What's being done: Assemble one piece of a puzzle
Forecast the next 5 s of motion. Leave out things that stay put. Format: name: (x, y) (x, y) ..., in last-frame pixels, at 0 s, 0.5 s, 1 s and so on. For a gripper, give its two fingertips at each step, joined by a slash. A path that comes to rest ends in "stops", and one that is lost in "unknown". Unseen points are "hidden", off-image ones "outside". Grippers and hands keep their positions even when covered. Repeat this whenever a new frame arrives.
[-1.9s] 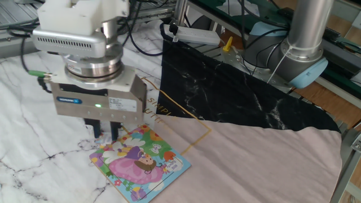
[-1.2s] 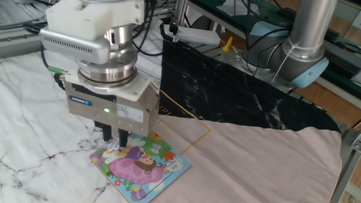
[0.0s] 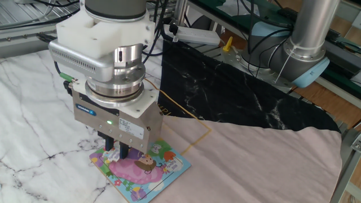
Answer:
small white puzzle piece: (113, 155) (116, 152) (117, 154) (129, 153) (145, 156) (152, 158) (152, 158) (143, 158) (134, 155) (138, 153) (154, 155)
gripper: (118, 149)/(115, 147) (120, 146)/(118, 145) (123, 149)/(120, 147) (130, 147)/(128, 146) (150, 149)/(148, 147) (161, 153)/(159, 151) (163, 153)/(160, 151) (151, 151)/(148, 149) (138, 150)/(135, 148) (140, 148)/(137, 145) (156, 147)/(154, 145)

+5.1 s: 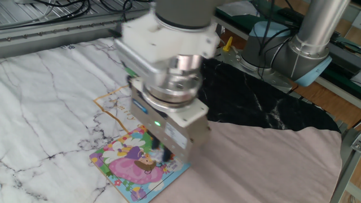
small white puzzle piece: (157, 156) (171, 160) (175, 163) (171, 166) (169, 168) (163, 172) (163, 171) (169, 165) (173, 163) stops
gripper: (162, 149)/(160, 147) (178, 158)/(176, 156) (182, 156)/(179, 154) (179, 156)/(177, 154) (173, 162)/(171, 160) (165, 170)/(162, 167) (166, 167)/(164, 164) (174, 159)/(172, 156) (178, 157)/(176, 154) stops

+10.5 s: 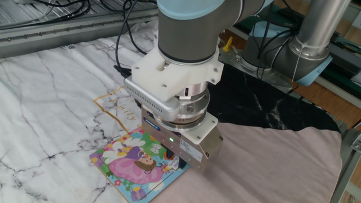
gripper: (179, 156)/(176, 154) (179, 156)/(176, 154) (182, 158)/(174, 152) (181, 158)/(173, 152) (186, 161)/(169, 150) (187, 162)/(170, 150) (188, 162)/(171, 150) stops

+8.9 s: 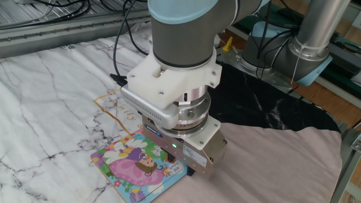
gripper: (192, 167)/(174, 155) (193, 168)/(176, 155) (191, 169)/(173, 157) (191, 169)/(173, 157) (193, 169)/(175, 157) (194, 169)/(176, 157) (194, 168)/(177, 156) (191, 174)/(173, 162) (190, 176)/(172, 164) (191, 180)/(173, 167) (193, 177)/(174, 165)

